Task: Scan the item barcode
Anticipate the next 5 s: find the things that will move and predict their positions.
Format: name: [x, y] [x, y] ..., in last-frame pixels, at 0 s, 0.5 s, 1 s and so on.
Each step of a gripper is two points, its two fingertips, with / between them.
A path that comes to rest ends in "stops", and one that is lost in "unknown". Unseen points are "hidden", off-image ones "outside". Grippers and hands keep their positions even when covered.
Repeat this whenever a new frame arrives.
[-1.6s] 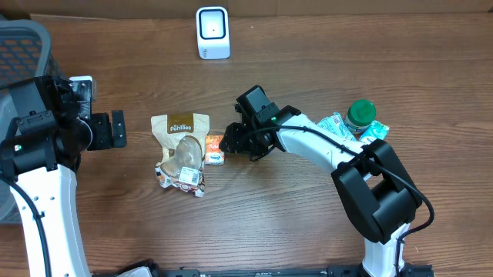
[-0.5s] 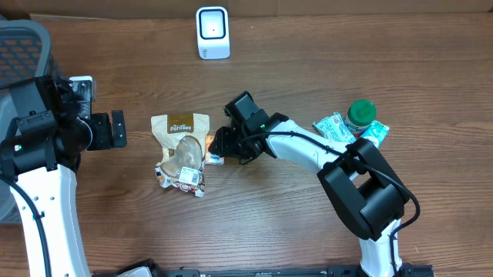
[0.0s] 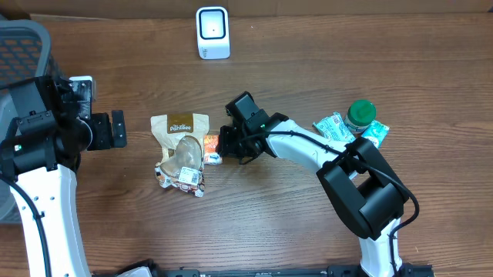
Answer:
small orange packet: [213, 150] [241, 125] [268, 100] [275, 95] [275, 97] [273, 100] hidden hidden hidden [211, 20] [221, 18]
robot's right gripper: [220, 151]/[220, 151] [237, 135]/[237, 135] [275, 101]/[275, 101] [283, 99]/[283, 99] [283, 99]/[283, 99] [279, 112]/[279, 112] [267, 18]/[267, 18] [233, 10]/[233, 10] [221, 19]/[221, 19] stops

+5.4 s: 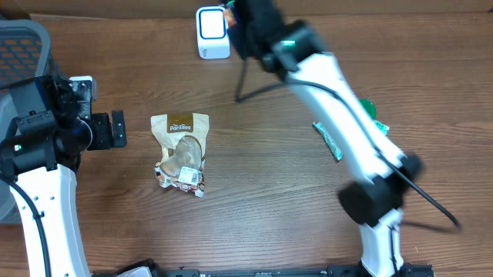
small orange packet: [234, 17] [321, 88] [331, 117] [335, 125] [334, 125] [334, 125] [334, 125] [334, 125] [334, 125] hidden hidden
beige PanTree snack pouch: [181, 153] [181, 153] [181, 153] [181, 153] [181, 153] [181, 153] [181, 154] [184, 152] [223, 141] [248, 134] [249, 135]
robot's right gripper: [254, 29]/[254, 29] [327, 86]/[327, 86] [335, 114]/[335, 114] [330, 118]/[353, 112] [312, 107]/[335, 105] [245, 105]/[265, 104] [180, 136]/[198, 128] [170, 157]/[187, 148] [220, 133]/[238, 130] [238, 86]/[258, 79] [247, 110]/[265, 101]

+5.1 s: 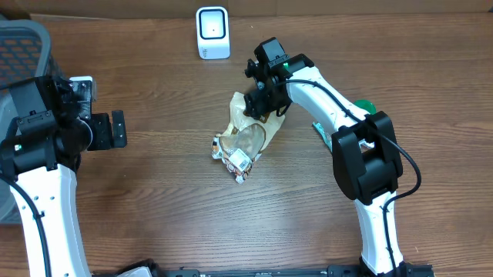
beige PanTree snack pouch: [250, 135] [249, 148] [249, 160] [249, 160] [249, 161] [240, 151] [230, 139] [228, 136] [228, 145] stops
robot's right gripper: [250, 114]/[269, 105] [264, 144]/[286, 139] [233, 138]/[247, 120] [221, 163]/[225, 142] [215, 166]/[218, 149] [206, 140]/[206, 140] [200, 120]/[225, 112] [248, 96]/[254, 92] [252, 131]/[253, 130] [263, 122]/[265, 121] [297, 85]/[303, 83]

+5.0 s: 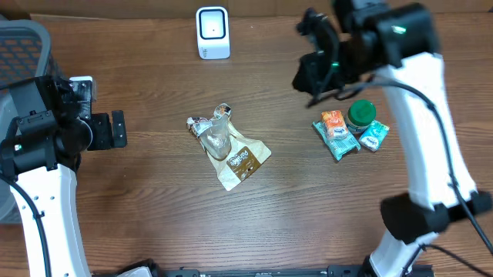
beige PanTree snack pouch: [228, 147] [228, 147] [228, 147] [228, 147] [225, 148] [214, 151] [210, 150] [209, 147] [221, 134] [229, 115] [250, 105]
robot's right gripper: [297, 85]/[303, 83] [290, 99]/[299, 96] [263, 117]/[286, 109] [252, 134]/[270, 125] [230, 147]/[247, 145] [212, 146]/[233, 148] [215, 148]/[223, 149] [218, 149]/[218, 149] [231, 133]/[231, 133] [239, 116]/[239, 116] [268, 104]/[268, 104]

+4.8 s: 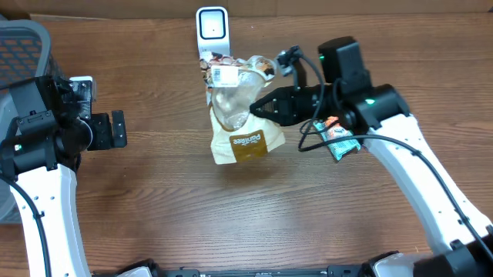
beige PanTree snack pouch: [242, 109] [262, 100] [267, 85] [263, 66] [258, 47] [258, 43] [258, 43] [257, 43] [249, 46] [253, 74] [238, 109]
robot's right gripper: [255, 110]/[255, 110] [277, 102]/[277, 102] [273, 63]/[273, 63] [254, 7]/[254, 7] [259, 30]/[269, 24] [287, 27]/[313, 35] [269, 47]/[290, 56] [265, 46]/[284, 52] [257, 55]/[258, 56] [269, 85]/[269, 85] [251, 110]/[271, 115]

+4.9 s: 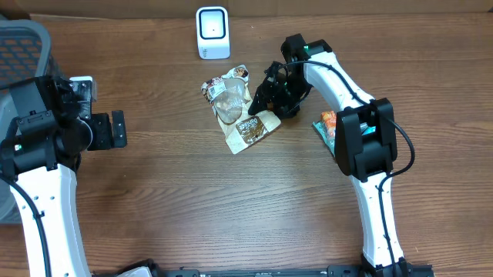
beige PanTree snack pouch: [238, 109] [238, 109] [230, 111] [226, 117] [237, 111] [231, 102] [236, 114] [241, 127] [243, 127] [244, 125] [238, 128]
robot's left gripper: [78, 127]/[123, 124] [78, 127]/[123, 124] [78, 127]/[123, 124] [78, 127]/[123, 124] [78, 127]/[123, 124] [78, 127]/[123, 124] [78, 127]/[123, 124] [78, 127]/[123, 124] [131, 109]/[151, 106] [207, 108]/[207, 108] [210, 108]/[210, 108]
robot's right gripper: [252, 113]/[269, 118] [250, 105]/[271, 106] [233, 115]/[245, 117] [237, 124]/[237, 124] [241, 108]/[241, 108] [239, 106]/[240, 106] [246, 120]/[246, 120] [251, 134]/[251, 134] [254, 133]/[254, 133] [254, 131]/[254, 131] [243, 137]/[243, 137]

